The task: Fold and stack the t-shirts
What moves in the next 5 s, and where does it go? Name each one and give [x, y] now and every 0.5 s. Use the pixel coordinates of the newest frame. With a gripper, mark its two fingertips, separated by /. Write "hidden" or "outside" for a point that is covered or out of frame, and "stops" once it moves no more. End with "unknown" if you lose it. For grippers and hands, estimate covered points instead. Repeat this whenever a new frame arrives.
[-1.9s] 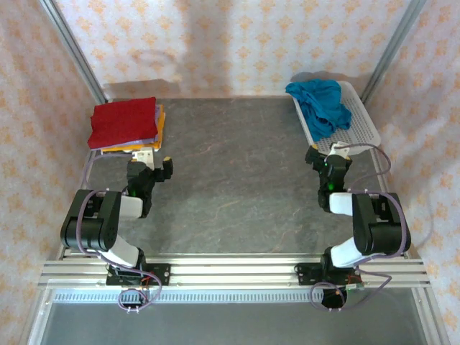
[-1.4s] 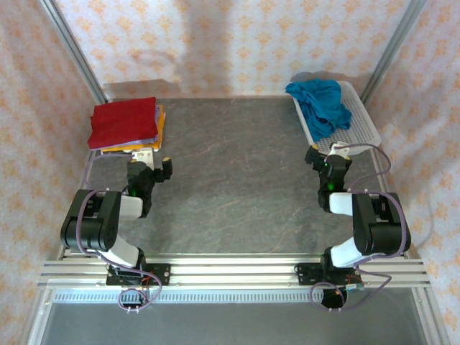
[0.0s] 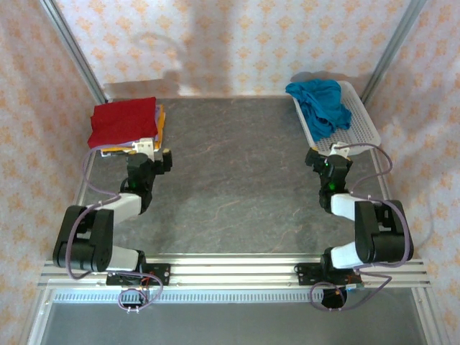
teal t-shirt: [321, 106] [321, 106] [321, 106] [321, 106] [321, 106] [321, 106] [321, 106] [321, 106] [323, 106] [295, 128] [248, 165]
robot's left gripper: [138, 152]/[164, 151] [152, 138]/[180, 139] [204, 146]/[229, 149] [226, 148]/[250, 151] [228, 148]/[251, 150] [217, 145]/[240, 146] [217, 158]/[239, 159] [226, 160]/[247, 161] [227, 157]/[247, 158] [214, 156]/[235, 156] [174, 181]/[195, 178]
robot's right gripper: [316, 149]/[340, 157] [316, 150]/[341, 159] [320, 109]/[343, 119] [315, 113]/[328, 118] [321, 111]/[324, 112] [328, 77]/[333, 78] [313, 104]/[325, 108] [316, 111]/[324, 114] [324, 104]/[325, 105] [324, 62]/[325, 62] [264, 76]/[267, 76]

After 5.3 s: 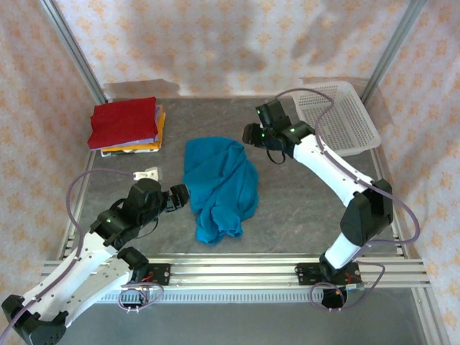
teal t-shirt: [220, 187] [220, 187] [220, 187] [218, 180] [234, 140] [270, 142] [247, 158] [224, 175] [213, 181] [210, 145] [224, 168]
robot's left gripper: [163, 194]/[184, 189] [177, 207]/[195, 203] [191, 203]/[198, 201] [173, 167]/[175, 167] [168, 96]/[169, 96] [201, 91]/[202, 91] [168, 121]/[168, 121] [158, 163]/[158, 163] [159, 163]/[159, 163] [156, 128]/[156, 128] [137, 162]/[147, 159]
robot's right gripper: [247, 135]/[260, 138] [247, 193]/[261, 196] [229, 222]/[240, 226] [250, 179]/[250, 179] [310, 111]/[310, 111] [316, 95]/[316, 95] [221, 203]/[230, 202] [244, 154]/[258, 156] [255, 165]/[263, 165] [258, 131]/[258, 131] [283, 184]/[295, 186]

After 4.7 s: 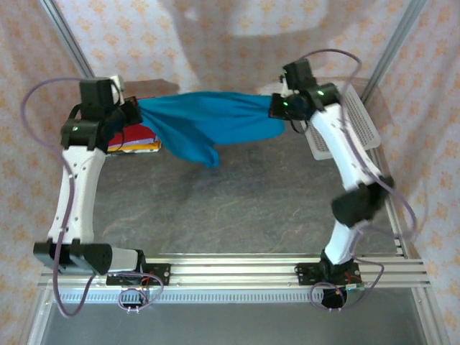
teal t-shirt: [208, 122] [234, 199] [234, 199] [234, 199] [233, 197] [226, 189] [210, 183] [207, 183] [207, 176] [206, 161] [211, 152]
robot's left gripper: [135, 109]/[135, 109] [141, 184]/[158, 178] [180, 152]/[197, 151] [213, 147]/[224, 148] [219, 148]/[220, 148] [194, 119]/[194, 119] [116, 141]/[116, 141] [127, 167]/[127, 166] [129, 165]/[129, 165] [81, 100]/[81, 100] [119, 176]/[119, 176]
robot's right gripper: [274, 112]/[274, 112] [282, 191]/[296, 195] [280, 176]/[293, 179] [283, 176]/[296, 179] [284, 175]/[297, 178] [283, 176]/[296, 179] [272, 176]/[284, 181] [243, 162]/[254, 165] [237, 156]/[237, 156] [287, 83]/[287, 83] [284, 193]/[293, 197]

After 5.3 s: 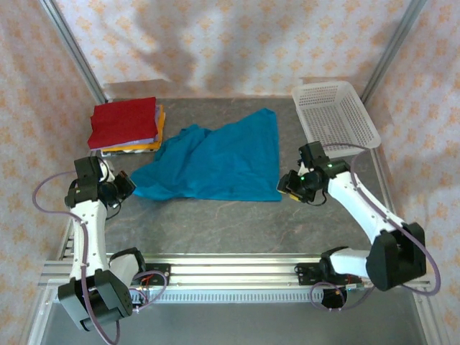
teal t-shirt: [219, 163] [219, 163] [219, 158] [223, 162] [228, 168] [233, 174] [234, 175] [226, 151] [236, 134] [216, 143] [206, 146]
robot's left gripper: [132, 187]/[132, 187] [131, 186]/[131, 186] [122, 168]/[122, 168] [126, 157]/[127, 157] [175, 168]/[175, 168] [208, 217]/[208, 217] [190, 212]/[190, 212] [143, 117]/[144, 117] [101, 72]/[101, 72] [37, 51]/[37, 51] [14, 44]/[15, 44]
robot's right gripper: [281, 190]/[290, 195] [275, 194]/[284, 198] [279, 187]/[279, 187] [315, 159]/[315, 159] [315, 161]/[315, 161] [315, 172]/[315, 172] [312, 172]/[312, 172] [325, 118]/[325, 118] [356, 71]/[356, 71] [383, 64]/[383, 64] [379, 72]/[379, 72]

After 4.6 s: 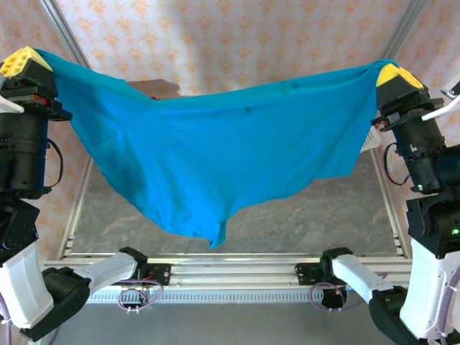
teal t-shirt: [210, 146] [206, 147] [201, 142] [203, 156] [221, 160] [219, 166] [218, 170] [218, 170] [218, 170] [221, 171] [222, 171]
robot's left gripper: [32, 48]/[32, 48] [9, 48]/[10, 48] [13, 59]/[13, 59] outside [142, 24]/[143, 24] [177, 80]/[197, 81] [146, 90]/[173, 88] [125, 180]/[149, 174] [120, 193]/[143, 184] [124, 196]/[142, 189] [143, 217]/[154, 211]
robot's right gripper: [384, 64]/[384, 64] [377, 75]/[377, 75] [376, 88]/[376, 88] [387, 90]/[387, 90] [324, 86]/[324, 86] [295, 97]/[307, 101] [307, 135]/[321, 140] [301, 212]/[309, 218] [299, 218]/[304, 222] [307, 217]/[307, 217] [311, 214]/[311, 214]

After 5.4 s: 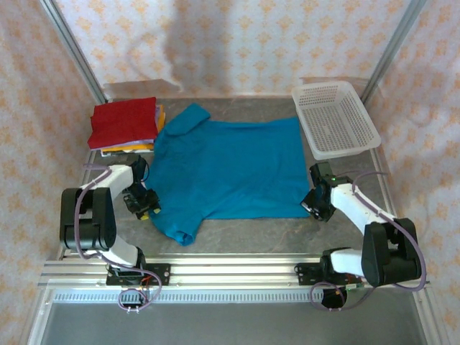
teal t-shirt: [224, 172] [228, 175] [229, 177] [230, 174] [229, 168] [229, 164] [229, 162] stops
robot's left gripper: [148, 217]/[156, 213] [151, 215]/[151, 215] [153, 216]/[153, 216] [154, 202]/[155, 202] [156, 186]/[156, 186] [156, 181]/[156, 181] [150, 178]/[160, 172] [159, 189]/[169, 183] [168, 186]/[168, 186] [176, 155]/[176, 154] [171, 154]/[173, 149]
robot's right gripper: [312, 213]/[312, 213] [320, 216]/[320, 216] [317, 220]/[317, 220] [311, 206]/[311, 206] [314, 189]/[314, 189] [315, 179]/[315, 179] [310, 172]/[316, 177] [302, 177]/[308, 182] [296, 185]/[302, 190] [289, 186]/[295, 191] [287, 186]/[293, 191]

